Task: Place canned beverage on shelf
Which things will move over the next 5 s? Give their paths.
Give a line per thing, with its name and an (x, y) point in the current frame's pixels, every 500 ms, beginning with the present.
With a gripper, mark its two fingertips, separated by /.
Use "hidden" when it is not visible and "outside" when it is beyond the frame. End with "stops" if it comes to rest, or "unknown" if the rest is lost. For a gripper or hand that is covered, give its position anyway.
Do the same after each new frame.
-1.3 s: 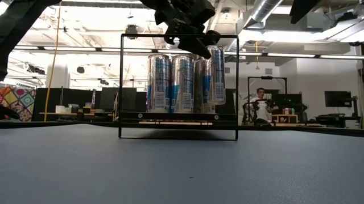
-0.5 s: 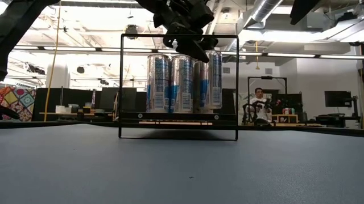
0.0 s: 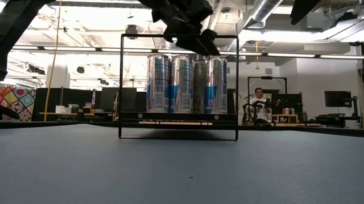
robot's left gripper: (219, 54)/(210, 51) (217, 21)/(211, 17) outside outside outside outside outside outside outside outside outside
robot's right gripper: (291, 19)/(292, 24) (266, 17)/(267, 27) (241, 64)/(244, 70) (221, 81)/(223, 87) (208, 82)/(210, 88) (209, 85)/(213, 90) (209, 83)/(213, 89) (214, 76)/(218, 83) (224, 46)/(222, 51) (216, 45)/(209, 49) (213, 50)/(206, 53)

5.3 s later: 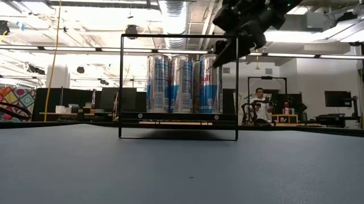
robot's right gripper: (212, 62)/(204, 65) (213, 58)/(208, 63) (210, 60)/(209, 65) (212, 62)/(216, 66) (212, 60)/(218, 64) (210, 57)/(217, 61) (206, 60)/(213, 64) (205, 59)/(213, 64) (204, 60)/(213, 65) (201, 53)/(209, 58) outside/(216, 1)

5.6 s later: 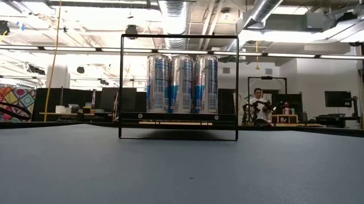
robot's left gripper: outside outside outside outside (92, 12)/outside (96, 35)/(89, 13) (97, 51)/(92, 31) (97, 51)/(93, 32) (96, 55)/(93, 36) stops
robot's right gripper: outside outside outside (300, 3)/(296, 21) (290, 20)/(284, 37) (291, 33)/(283, 49) (291, 42)/(283, 56) (290, 47)/(282, 58) stops

